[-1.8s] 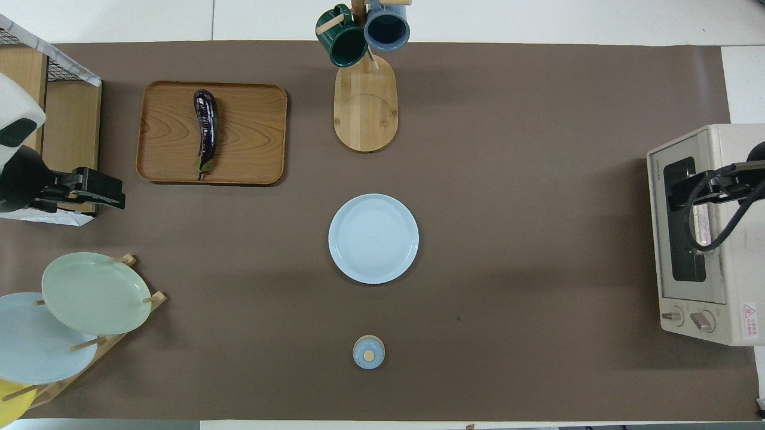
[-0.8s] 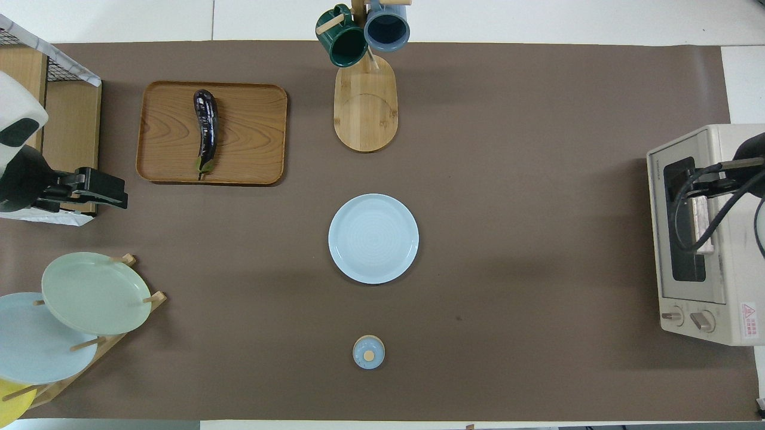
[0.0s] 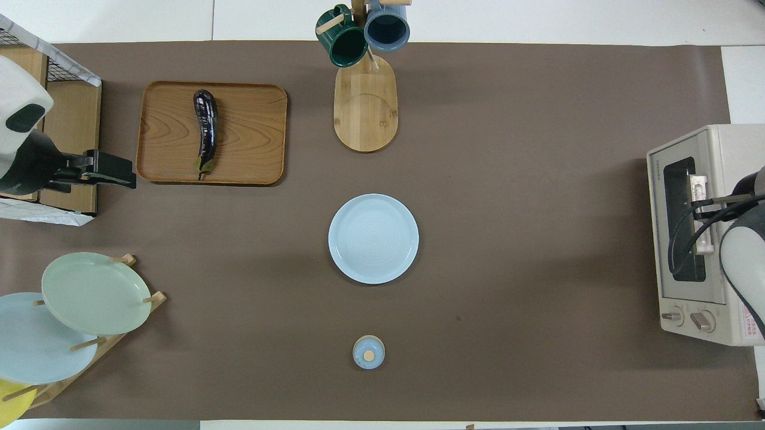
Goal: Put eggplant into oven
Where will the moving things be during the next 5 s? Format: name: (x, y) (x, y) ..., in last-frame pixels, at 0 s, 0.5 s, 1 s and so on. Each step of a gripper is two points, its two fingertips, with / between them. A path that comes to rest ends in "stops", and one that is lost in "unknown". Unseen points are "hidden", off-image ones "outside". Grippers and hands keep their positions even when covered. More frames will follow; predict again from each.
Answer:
dark purple eggplant: (207, 131) (207, 131) (207, 131) (207, 131) (207, 131) (208, 127) (218, 132) (291, 182) (347, 220) (368, 233) (380, 234)
oven door with glass window: (686, 219) (685, 219) (661, 219) (639, 221) (627, 223) (622, 224) stops
robot's left gripper: (129, 178)/(67, 182) (181, 149)/(132, 153) (209, 135)/(167, 136) (223, 129)/(184, 128) (219, 131)/(193, 130) (215, 129)/(201, 128) (226, 129)/(211, 131) (297, 180)/(280, 183) (356, 216)/(340, 217) (381, 228)/(367, 228) (382, 218)/(349, 220)
robot's right gripper: (709, 216)/(708, 216) (703, 219)/(702, 220) (653, 216)/(652, 216) (601, 218)/(601, 218) (585, 219)/(585, 219) (573, 221)/(573, 221) (569, 212)/(568, 212) (586, 192)/(565, 192) (609, 199)/(560, 201) (588, 193)/(540, 198) (540, 184)/(490, 193)

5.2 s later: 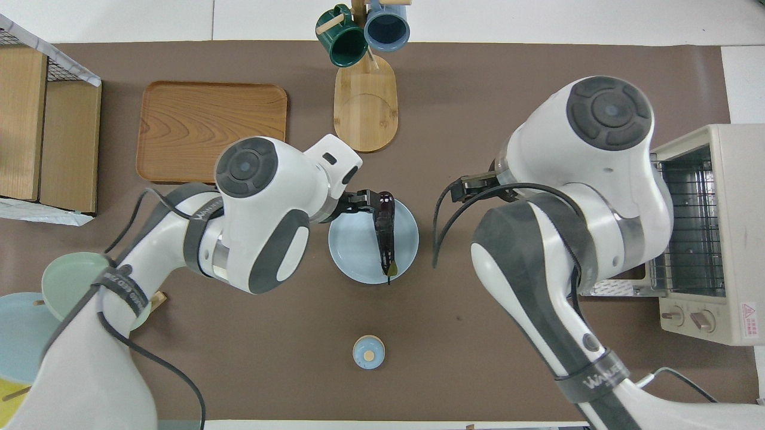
dark purple eggplant: (385, 234) hidden (385, 234) (385, 234) (403, 231) (525, 179) hidden hidden hidden hidden hidden
light blue plate: (373, 239) (373, 239) (373, 239) (373, 239) (388, 235) (512, 188) hidden (667, 206) (681, 209) (677, 211) hidden
robot's left gripper: (368, 205)/(324, 209) (239, 152)/(187, 164) (151, 176)/(94, 181) (144, 189)/(83, 192) (139, 186)/(75, 186) (141, 189)/(78, 190) (145, 190)/(83, 192) (145, 190)/(82, 191) (145, 190)/(83, 191) (140, 201)/(76, 202) (137, 202)/(73, 203)
robot's right gripper: (518, 188)/(467, 196) (404, 223)/(355, 224) (348, 236)/(306, 240) (343, 243)/(323, 245) (345, 242)/(344, 242) (480, 189)/(479, 190) (595, 216)/(593, 217) (628, 223)/(627, 224) (642, 229)/(640, 230) (634, 218)/(609, 229) (555, 206)/(554, 207)

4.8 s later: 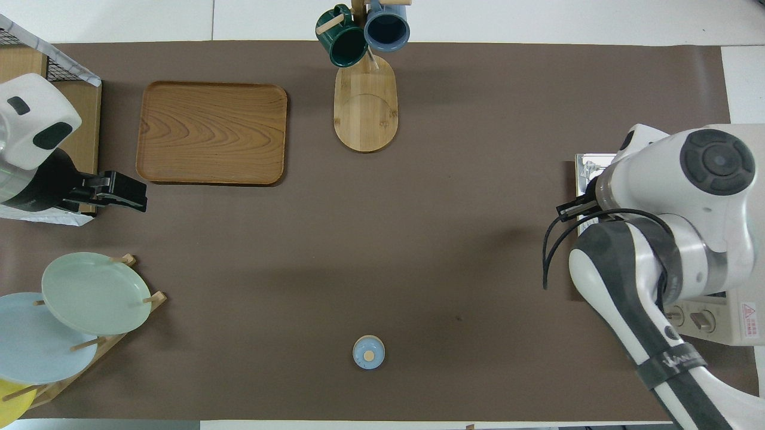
light blue plate: hidden hidden (686, 213) (686, 213) hidden hidden (710, 213) stops
oven door with glass window: (620, 225) (620, 225) (620, 225) (622, 224) (651, 220) (681, 219) stops
robot's right gripper: (584, 204)/(571, 209) (553, 215)/(552, 215) (568, 220)/(567, 220) (571, 221)/(571, 221) (639, 198)/(638, 198) (686, 201)/(685, 201) (712, 207)/(712, 207) (693, 206)/(672, 212) (727, 195)/(670, 211) (736, 197)/(676, 210) (749, 199)/(686, 212)

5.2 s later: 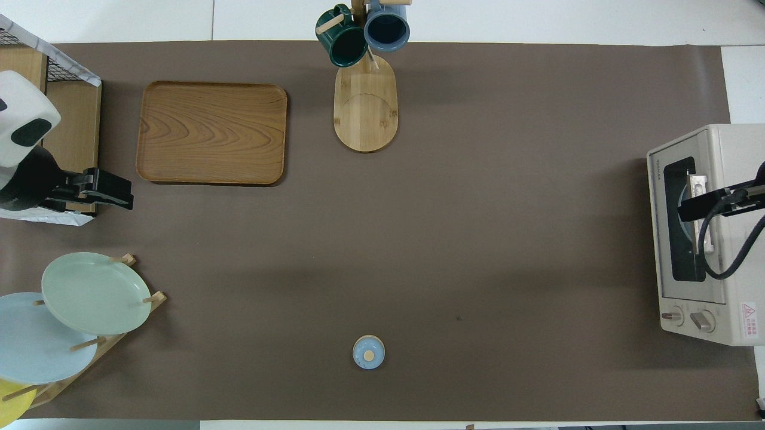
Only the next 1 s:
robot's right gripper: (748, 200)/(686, 213) (723, 201)/(662, 210) (723, 201)/(662, 210)

